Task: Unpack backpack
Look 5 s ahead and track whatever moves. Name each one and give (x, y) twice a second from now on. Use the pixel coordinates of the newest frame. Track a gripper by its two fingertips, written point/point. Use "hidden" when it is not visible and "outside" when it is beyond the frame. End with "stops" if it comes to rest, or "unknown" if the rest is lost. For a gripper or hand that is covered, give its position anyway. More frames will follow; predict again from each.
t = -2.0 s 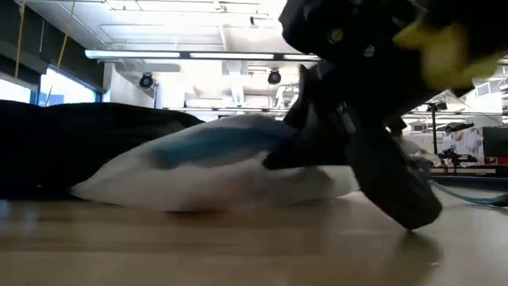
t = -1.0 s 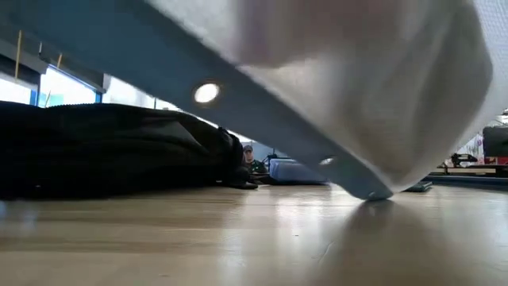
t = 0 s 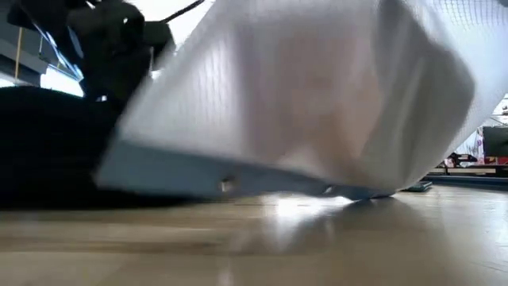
white mesh pouch with blue trim: (308, 87) (421, 32) (325, 33) (350, 46) (381, 38) (343, 49) (365, 103) (378, 62) hidden hidden hidden
black backpack: (115, 147) (143, 127) (143, 129) (145, 129) (163, 130) (161, 135) (143, 139) (196, 156) (244, 146) (254, 143) (254, 143)
blue plastic box: hidden (306, 172) (306, 172) (306, 172) (306, 172) hidden (319, 174) hidden hidden hidden hidden
robot's left gripper: (170, 135)/(172, 119) outside outside/(74, 0) (134, 79)/(119, 102) (159, 76)/(159, 77) (159, 30)/(159, 30) (149, 37)/(149, 37) outside outside outside (185, 1)/(185, 1)
robot's right gripper: outside outside outside outside outside outside outside outside (160, 37)/(160, 37) (208, 74)/(208, 74) (186, 64)/(198, 62)

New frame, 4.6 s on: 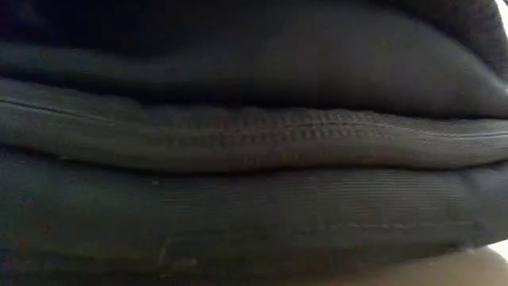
robot's left gripper: outside (184, 1)/(184, 1) (184, 2)/(184, 2) (183, 5)/(183, 5) (181, 8)/(181, 8) (183, 6)/(183, 6) outside outside outside outside (160, 1)/(160, 1)
robot's right gripper: (204, 80)/(205, 80) (186, 44)/(198, 44) outside outside outside (402, 48)/(356, 13) (157, 56)/(157, 56) (133, 77)/(140, 75) outside (152, 74)/(171, 74) (79, 52)/(104, 66)

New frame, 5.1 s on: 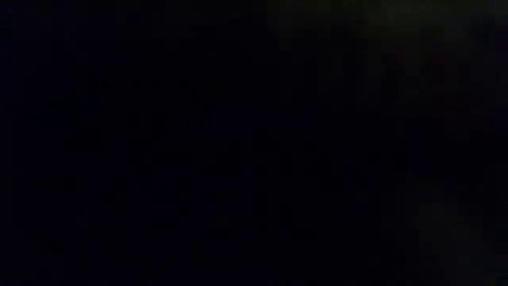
black backpack: (254, 143) (254, 143) (254, 143) (142, 142) (139, 140) (136, 138) (159, 146) (159, 146) (159, 146) (148, 149) (136, 149)
tablet in teal case: hidden hidden hidden (397, 186) (397, 186) (397, 186) (389, 186) (357, 191) (353, 192) (351, 192) (343, 192)
robot's left gripper: (162, 4)/(162, 4) (151, 22)/(150, 22) (156, 39)/(156, 40) (116, 90)/(117, 91) (126, 85)/(130, 89) (137, 40)/(149, 45) (177, 8)/(193, 9) (211, 20)/(224, 17) (385, 100)/(399, 94) (340, 203)/(342, 204) (332, 206)/(332, 206)
robot's right gripper: outside/(95, 5) outside (393, 124)/(399, 119) (321, 133)/(328, 136) (338, 149)/(343, 149) (383, 174)/(389, 168) (379, 190)/(388, 186) (318, 144)/(324, 148) (380, 140)/(388, 143) (370, 173)/(381, 185) (373, 177)/(383, 197)

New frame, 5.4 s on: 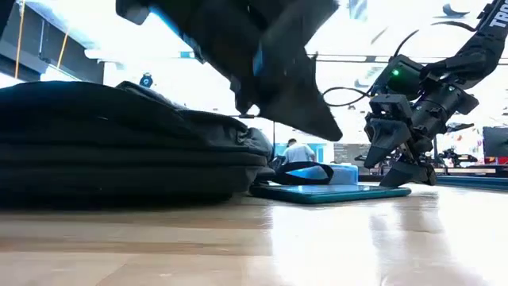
white mesh pouch with blue trim: hidden (155, 133) (161, 133) (165, 135) (166, 134) (167, 133) hidden hidden (139, 137) hidden (147, 138)
black backpack: (123, 148) (111, 149) (114, 149) (118, 149) (124, 148) (125, 148) (123, 149) (123, 149) (124, 150) (128, 151) (129, 151)
tablet in teal case: (330, 193) (337, 192) (347, 184) (340, 158) (323, 116) (260, 44) (173, 123) (173, 123) (171, 123) (166, 121) (165, 119)
robot's left gripper: (338, 130)/(338, 130) (285, 198)/(285, 198) (299, 189)/(299, 189) (303, 183)/(303, 183) (311, 50)/(311, 50) outside outside (18, 39)/(18, 39) (53, 112)/(53, 112) (67, 109)/(67, 109) (75, 63)/(75, 63)
robot's right gripper: (374, 178)/(387, 199) (378, 178)/(393, 201) (375, 172)/(387, 196) (370, 171)/(375, 182) (357, 139)/(357, 139) (297, 25)/(297, 26) (167, 86)/(167, 86) (192, 102)/(192, 102) (214, 145)/(214, 145) (175, 147)/(176, 147) (173, 100)/(173, 100)

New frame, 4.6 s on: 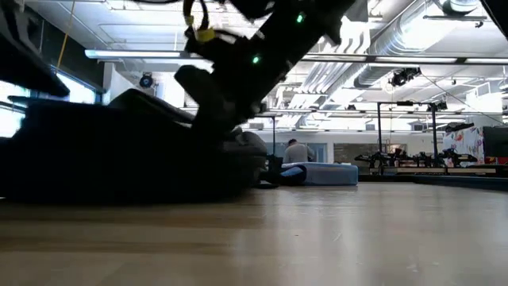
tablet in teal case: (165, 121) (165, 119) (163, 118) (163, 117) (163, 117) (162, 116) (159, 116) (155, 115) (153, 84) (148, 115) (145, 119)
robot's left gripper: (71, 77)/(71, 77) (65, 74)/(65, 74) (96, 121)/(96, 121) (129, 119)/(129, 119) (136, 93)/(136, 93) (125, 93)/(125, 93) (115, 149)/(115, 149) (132, 138)/(132, 138) (130, 32)/(130, 32) (130, 43)/(130, 43) (125, 83)/(125, 83)
robot's right gripper: (191, 137)/(191, 137) (160, 93)/(163, 94) (142, 93)/(154, 98) (165, 114)/(174, 114) (183, 127)/(189, 124) (183, 114)/(186, 117) (196, 119)/(199, 140) (179, 135)/(180, 142) (178, 56)/(178, 57) (171, 124)/(172, 126) (183, 107)/(185, 117)

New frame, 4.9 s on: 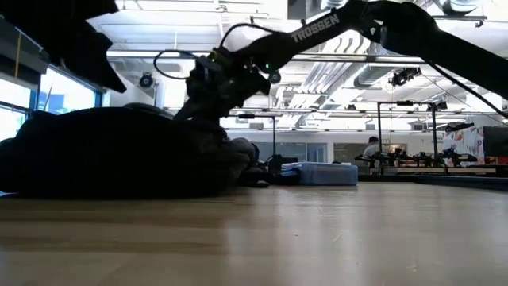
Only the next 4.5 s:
blue plastic box: (319, 174) (319, 174) (319, 174) (319, 174) (319, 174) (319, 174) (325, 176) (369, 179) (409, 182) (402, 184)
robot's left gripper: (125, 79)/(125, 79) (118, 98)/(118, 98) (104, 110)/(104, 110) (95, 107)/(95, 107) (90, 109)/(90, 109) (116, 85)/(116, 85) (201, 59)/(201, 59) (271, 66)/(271, 66) (325, 97)/(325, 97) (328, 97)/(328, 97)
robot's right gripper: (178, 116)/(180, 126) (200, 106)/(199, 113) (183, 112)/(181, 112) (199, 98)/(198, 101) (237, 133)/(236, 132) (314, 141)/(314, 141) (333, 176)/(334, 176) (363, 141)/(363, 141) (368, 180)/(368, 180) (350, 89)/(350, 89)

